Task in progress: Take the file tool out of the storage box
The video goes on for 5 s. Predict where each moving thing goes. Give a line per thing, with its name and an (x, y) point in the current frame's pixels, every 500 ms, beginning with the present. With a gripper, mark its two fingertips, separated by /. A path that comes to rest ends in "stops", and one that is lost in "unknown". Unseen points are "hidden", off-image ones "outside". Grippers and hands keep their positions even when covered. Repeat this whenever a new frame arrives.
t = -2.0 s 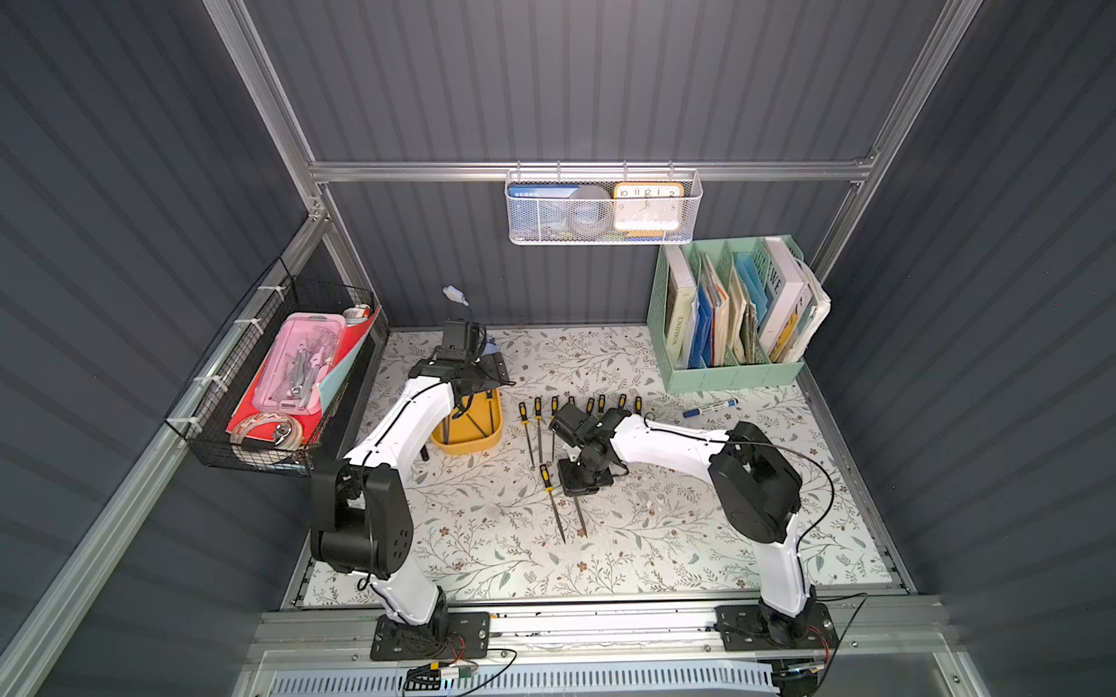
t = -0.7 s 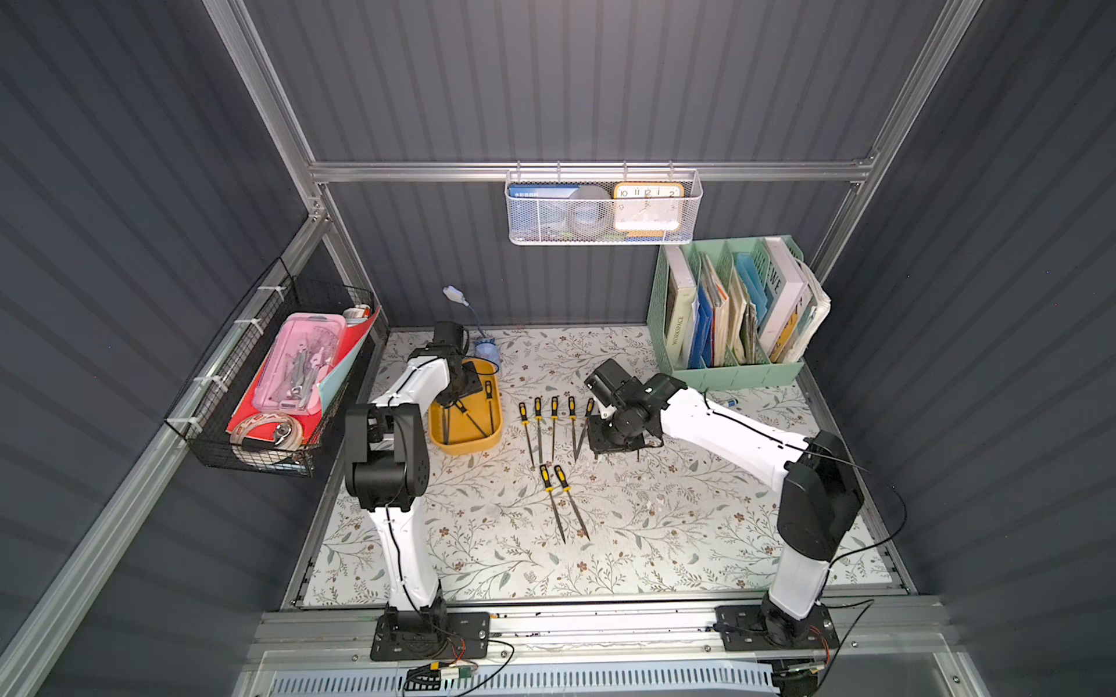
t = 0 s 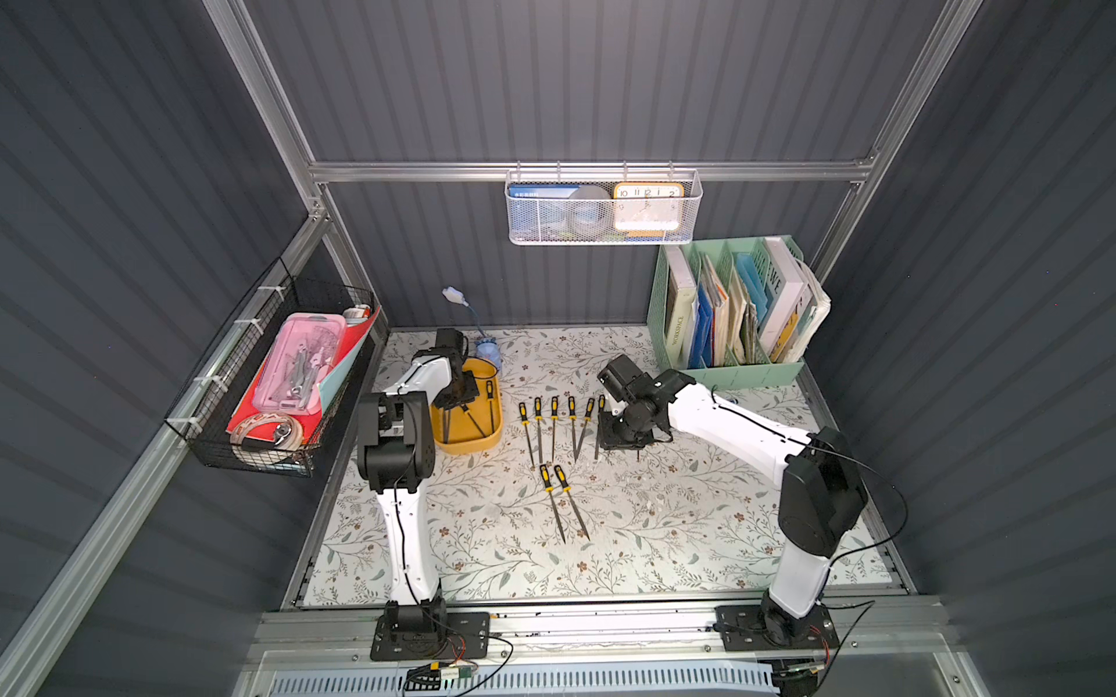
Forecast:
file with yellow-black handle: (469, 415) (464, 413) (473, 382) (492, 393) (505, 400) (503, 399) (513, 403) (560, 422) (586, 479) (586, 505) (589, 499)
robot's left gripper: (458, 403)/(468, 400) (457, 394)/(462, 392) (486, 354)/(491, 353) (500, 363)/(506, 362) (498, 365)/(503, 363) (497, 368)/(503, 366) (497, 367)/(502, 365) (477, 371)/(515, 357) (464, 371)/(503, 357) (457, 380)/(496, 366) (452, 387)/(491, 373)
robot's right gripper: (601, 444)/(615, 444) (599, 442)/(614, 441) (548, 409)/(562, 412) (516, 394)/(528, 399) (500, 400)/(511, 405) (501, 402)/(501, 402) (499, 400)/(503, 402) (530, 427)/(530, 427) (587, 493)/(587, 493) (586, 512)/(586, 512) (588, 503)/(588, 503)

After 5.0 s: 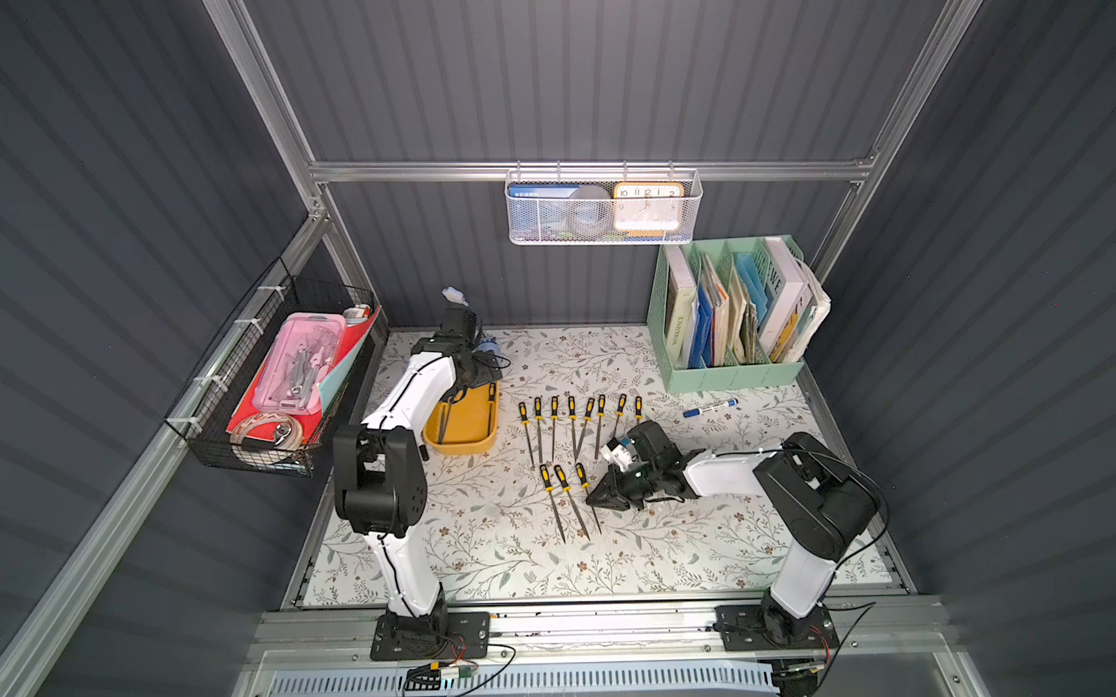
file with yellow-black handle: (448, 413) (448, 413) (448, 413) (448, 413) (448, 413) (448, 413) (449, 412) (460, 408) (462, 408) (464, 408) (475, 393)
robot's left gripper: (453, 388)/(491, 374) (446, 390)/(482, 377) (440, 396)/(466, 388) (446, 392)/(467, 386) (451, 395)/(467, 390) (452, 393)/(466, 390) (454, 392)/(465, 389) (461, 395)/(474, 390) (459, 394)/(471, 391) (461, 393)/(464, 392) (458, 370)/(461, 369)
robot's right gripper: (588, 503)/(589, 504) (592, 504)/(602, 508) (590, 463)/(602, 466) (593, 468)/(605, 470) (590, 468)/(602, 471) (592, 467)/(605, 470) (593, 466)/(606, 469) (594, 465)/(607, 468) (594, 466)/(607, 469) (596, 466)/(609, 468) (558, 440)/(572, 443)

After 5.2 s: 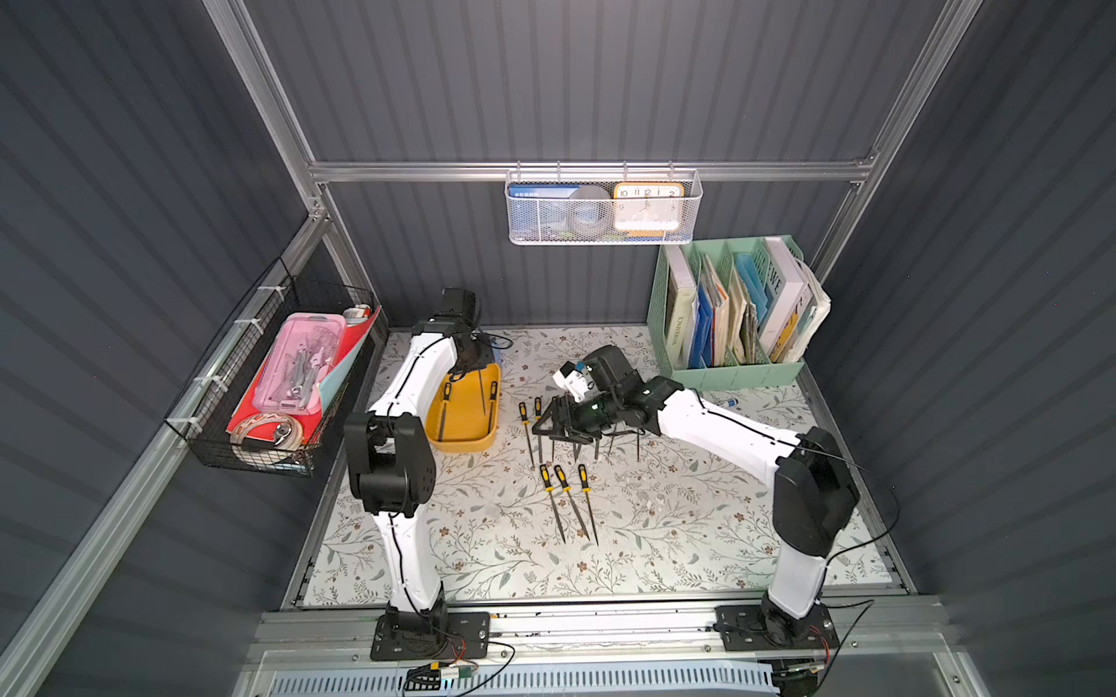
file with yellow-black handle: (481, 385) (495, 393) (497, 394) (500, 398) (515, 413) (578, 464) (607, 513) stops
robot's left gripper: (476, 363)/(480, 362) (490, 371)/(493, 370) (491, 370)/(494, 368) (489, 365)/(492, 364) (476, 374)/(506, 363) (473, 371)/(503, 360) (465, 377)/(495, 367) (461, 382)/(491, 372) (444, 391)/(473, 381) (442, 401)/(467, 396) (440, 394)/(461, 390)
robot's right gripper: (533, 431)/(549, 435) (495, 405)/(510, 410) (490, 403)/(498, 407) (488, 401)/(490, 401) (513, 431)/(513, 431) (591, 499)/(591, 499) (608, 529)/(609, 530) (609, 522)/(610, 522) (610, 523)/(620, 527) (617, 497)/(627, 501) (623, 498)/(634, 502)

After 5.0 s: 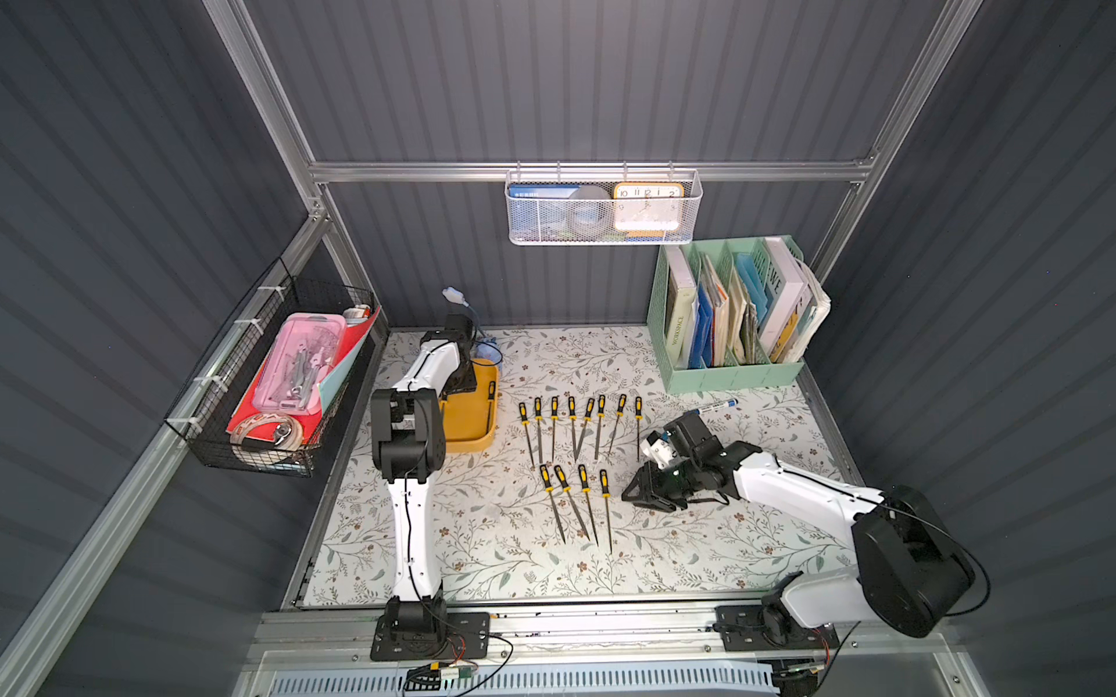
file with yellow-black handle: (443, 413) (454, 412) (460, 409) (481, 410) (493, 414) (493, 416) (493, 415) (493, 415) (504, 419) (556, 445) (626, 494)
robot's left gripper: (440, 394)/(461, 390) (450, 391)/(458, 390) (456, 396)/(459, 395) (468, 372)/(472, 371) (488, 387)/(492, 385) (488, 385)/(492, 384) (489, 385)/(493, 384) (489, 378)/(493, 377) (483, 379)/(497, 375) (465, 380)/(495, 371) (457, 377)/(488, 367)
robot's right gripper: (623, 498)/(634, 502) (633, 500)/(644, 505) (628, 478)/(640, 482) (608, 444)/(621, 450) (557, 454)/(573, 460) (513, 417)/(529, 423) (497, 414)/(512, 421) (480, 426)/(490, 430) (483, 429)/(483, 429) (547, 463)/(548, 463) (623, 525)/(623, 525)

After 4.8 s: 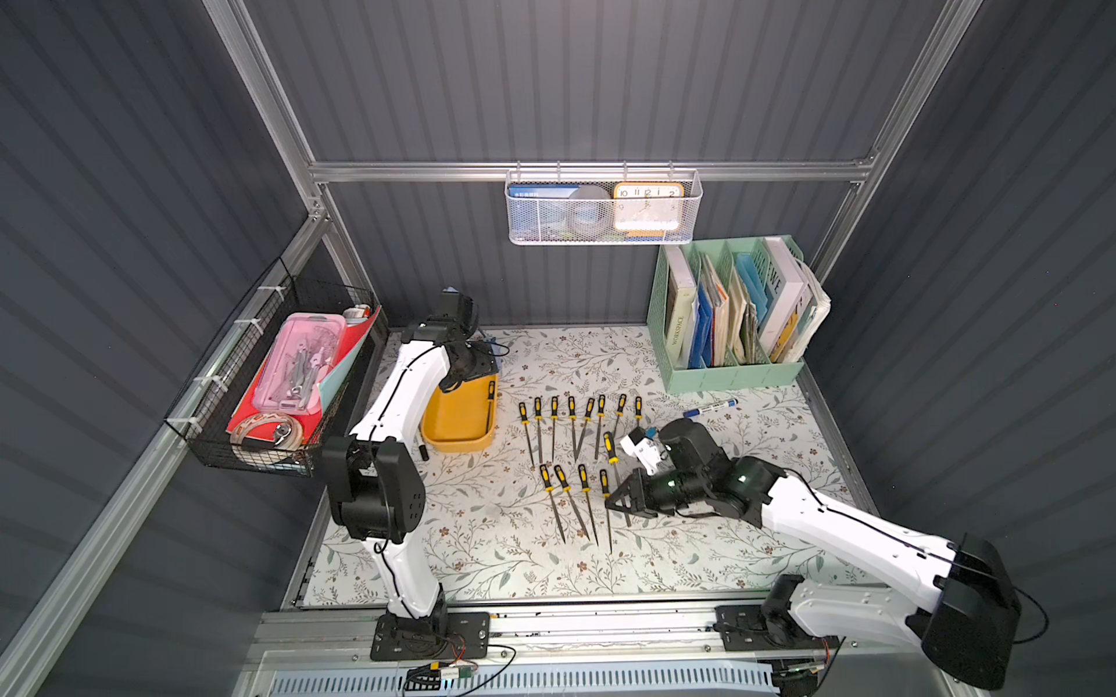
file with yellow-black handle: (616, 477) (640, 521) (631, 520) stops
robot's left gripper: (458, 377)/(489, 367) (455, 380)/(486, 370) (451, 398)/(478, 390) (457, 397)/(482, 391) (466, 398)/(490, 393) (469, 401)/(493, 396) (481, 397)/(481, 397) (478, 384)/(478, 384) (469, 389)/(487, 385) (473, 399)/(485, 396) (477, 392)/(480, 392)
robot's right gripper: (607, 505)/(607, 505) (629, 544)/(629, 544) (620, 538)/(627, 541) (632, 524)/(644, 529) (646, 515)/(659, 521) (643, 509)/(655, 514) (642, 508)/(655, 513) (632, 488)/(645, 493) stops

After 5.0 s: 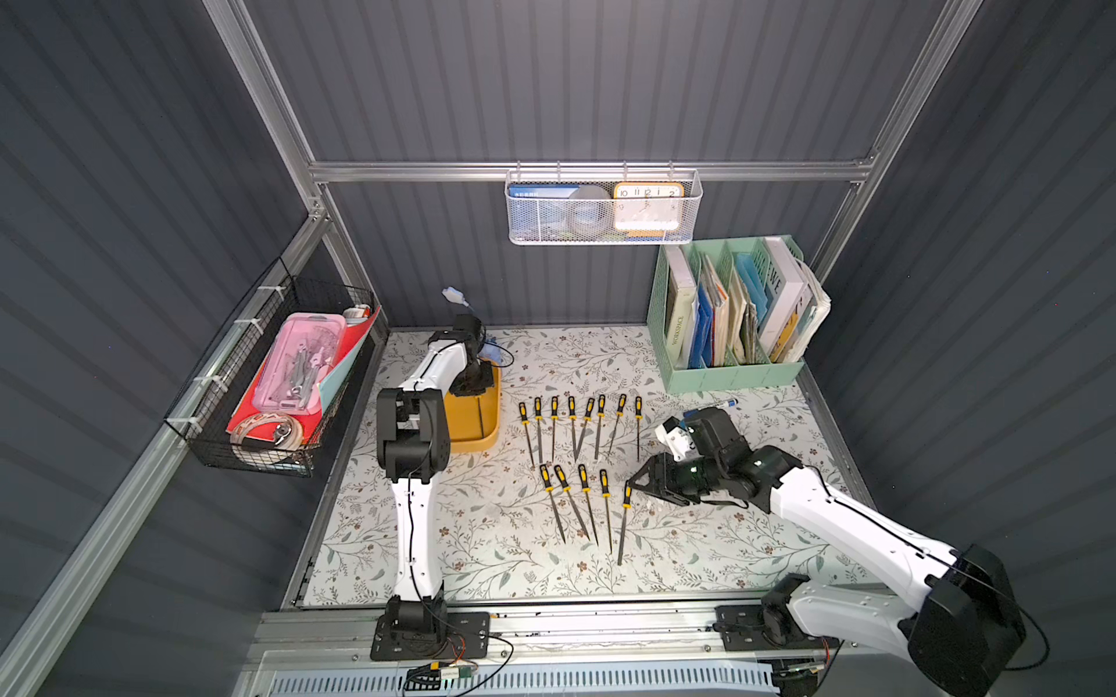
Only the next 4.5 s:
file with yellow-black handle: (480, 408) (485, 388) (489, 383) (490, 384) (497, 390) (558, 431) (642, 490) (664, 513) stops
robot's left gripper: (477, 392)/(480, 392) (476, 357)/(478, 356) (485, 369)/(488, 368) (484, 368)/(487, 367) (481, 370)/(490, 366) (461, 347)/(500, 331) (449, 359)/(489, 345) (445, 375)/(485, 361) (435, 381)/(476, 367) (407, 393)/(449, 380)
robot's right gripper: (630, 484)/(644, 489) (568, 432)/(582, 439) (485, 397)/(498, 403) (485, 399)/(491, 402) (487, 402)/(487, 402) (555, 422)/(556, 422) (655, 517)/(656, 517) (661, 529)/(662, 529) (659, 525)/(668, 530) (659, 462)/(693, 475)

